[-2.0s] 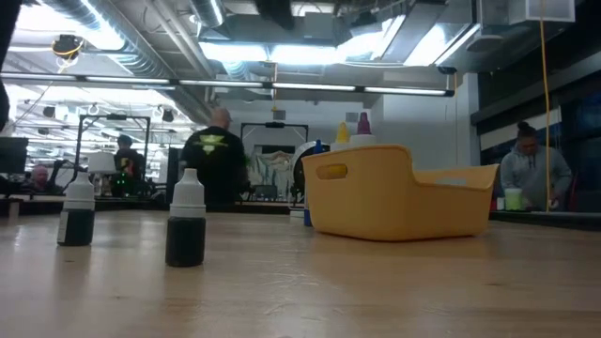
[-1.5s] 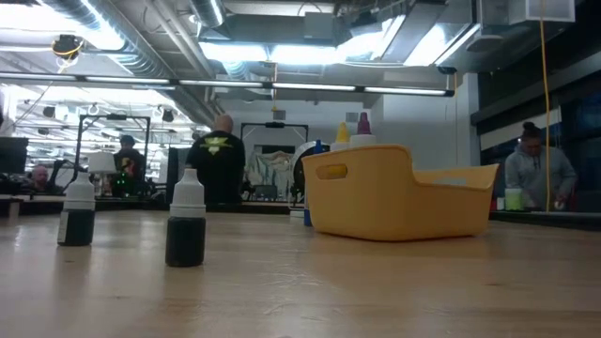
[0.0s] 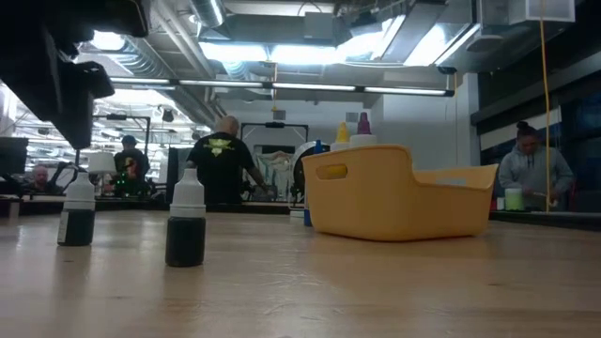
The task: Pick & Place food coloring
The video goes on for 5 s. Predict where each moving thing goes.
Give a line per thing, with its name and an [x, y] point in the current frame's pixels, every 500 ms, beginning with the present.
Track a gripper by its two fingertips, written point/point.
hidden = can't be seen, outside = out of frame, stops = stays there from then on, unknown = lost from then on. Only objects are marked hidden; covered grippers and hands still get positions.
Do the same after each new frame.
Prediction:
small dark food coloring bottle with white cap: [186, 220] [186, 220] [186, 220] [186, 220] [186, 220] [185, 169] [201, 110] [290, 73] [354, 79] [384, 131] hidden
robot's left gripper: [81, 151]/[49, 125] [54, 104]/[21, 62] [65, 66]/[35, 23] [68, 64]/[38, 22] [69, 63]/[38, 20] [73, 62]/[45, 21] [81, 62]/[53, 22] [87, 61]/[61, 24] [103, 60]/[84, 27] [122, 60]/[120, 29] [139, 68]/[144, 41]
robot's right gripper: outside outside [290, 49]/[235, 71] [229, 178]/[177, 177] [191, 213]/[156, 202] [176, 208]/[167, 205] [194, 85]/[186, 86] [288, 55]/[281, 57] [353, 70]/[348, 71] [385, 125]/[378, 125] [387, 160]/[381, 160]

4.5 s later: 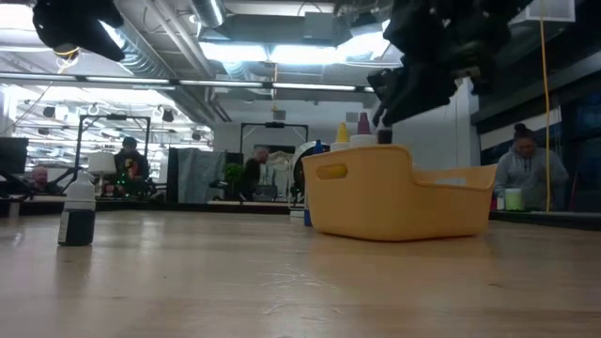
yellow plastic basket: [398, 192] [398, 192] [398, 192] [398, 192] [398, 192] [398, 192] [398, 192] [398, 192] [406, 192] [409, 193] [413, 193]
robot's left gripper: [122, 60]/[120, 29] [139, 68]/[144, 41] [145, 67]/[151, 41] [145, 67]/[151, 41] [145, 67]/[151, 41] [143, 67]/[147, 42] [146, 66]/[148, 42] [149, 65]/[152, 42] [151, 64]/[154, 42] stops
robot's right gripper: [385, 125]/[378, 125] [387, 160]/[381, 160] [384, 195]/[378, 194] [386, 205]/[378, 203] [365, 180]/[354, 179] [373, 161]/[361, 162] [390, 144]/[388, 148] [409, 171]/[411, 174] [421, 203]/[424, 205] [426, 210]/[429, 212] [431, 202]/[433, 200]

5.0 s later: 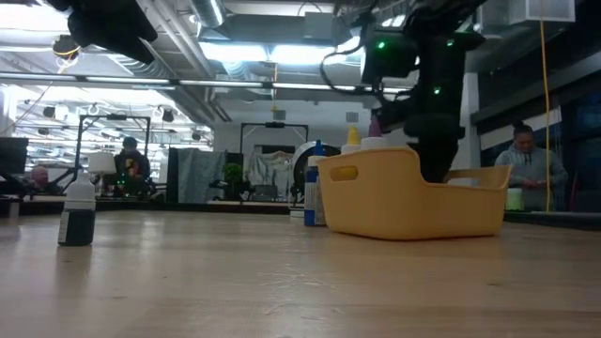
small dark food coloring bottle with white cap: hidden hidden hidden hidden hidden hidden hidden hidden [423, 149] [418, 134] [400, 81]
robot's left gripper: [153, 62]/[155, 42] [152, 63]/[152, 43] [151, 63]/[147, 44] [150, 63]/[145, 45] [150, 63]/[145, 45] [150, 63]/[145, 44] [151, 63]/[145, 44] [151, 63]/[145, 44] [151, 63]/[145, 44] [153, 61]/[147, 42] [192, 24]/outside
robot's right gripper: [431, 202]/[433, 200] [421, 211]/[422, 210] [428, 209]/[432, 205] [442, 221]/[447, 216] [448, 233]/[452, 228] [444, 233]/[446, 231] [431, 213]/[432, 211] [426, 184]/[427, 183] [401, 143]/[404, 141] [415, 149]/[418, 148] [392, 68]/[392, 71]

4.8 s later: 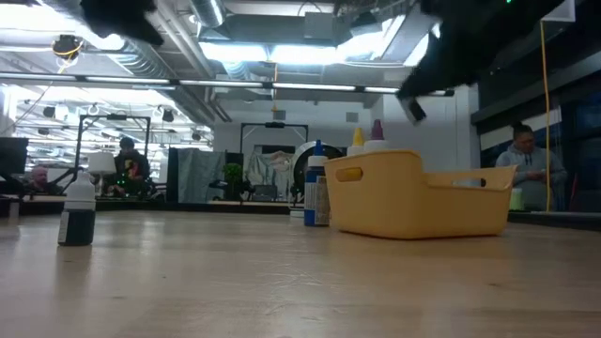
small dark food coloring bottle with white cap: [412, 108] [382, 41] [365, 16] [354, 8] [349, 8] [347, 8] hidden hidden hidden hidden hidden
robot's left gripper: [163, 47]/[155, 19] [232, 22]/outside [288, 30]/outside [347, 10]/outside outside outside outside [356, 6]/outside [365, 24]/[367, 16] stops
robot's right gripper: [401, 103]/[403, 105] [376, 29]/[375, 34] outside/[359, 1] outside outside outside outside outside outside outside/[362, 1] outside/[356, 10]

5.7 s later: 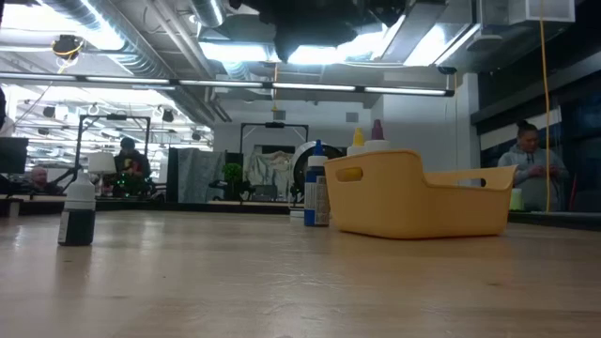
small dark food coloring bottle with white cap: hidden [405, 82] [427, 147] [424, 154] hidden hidden hidden hidden hidden hidden hidden
robot's left gripper: [360, 36]/[364, 19] [322, 23]/outside [320, 18]/outside [321, 20]/outside [321, 20]/outside [322, 18]/outside [322, 18]/outside [322, 18]/outside [249, 30]/[245, 4] [121, 98]/[103, 68] [67, 189]/[45, 168]
robot's right gripper: outside/[355, 6] [413, 74]/[408, 79] [421, 137]/[418, 139] [422, 162]/[420, 163] [422, 183]/[421, 184] [416, 201]/[415, 201] [413, 207]/[412, 207] [408, 193]/[407, 194] [393, 117]/[392, 120] [363, 75]/[364, 79] [362, 74]/[363, 78]

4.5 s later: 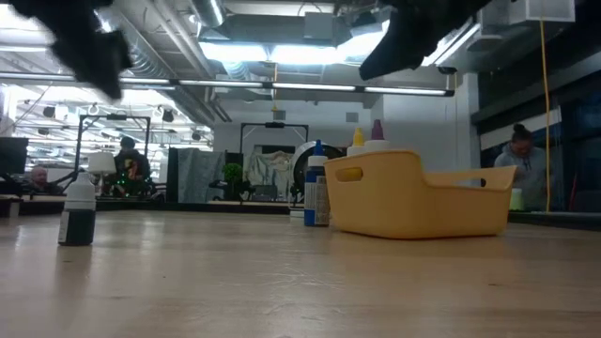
small dark food coloring bottle with white cap and label: [78, 211] [78, 211] [78, 211] [78, 211] [78, 211] [83, 211] [111, 184] [173, 139] [250, 92] [297, 64] [298, 62]
robot's left gripper: [121, 98]/[103, 68] [67, 189]/[45, 168] [90, 243]/[67, 239] [76, 252]/[55, 251] [65, 258]/[41, 263] [74, 253]/[64, 254] [80, 238]/[72, 237] [209, 148]/[206, 142] [291, 93]/[292, 87] [297, 86]/[298, 80] [298, 84]/[298, 78]
robot's right gripper: [363, 75]/[364, 79] [362, 74]/[363, 78] [363, 75]/[363, 79] [363, 75]/[363, 79] [363, 75]/[363, 79] [363, 75]/[363, 79] [363, 74]/[363, 78] [354, 24]/[350, 35] outside/[354, 17] [320, 13]/[314, 45] [300, 32]/[297, 57]

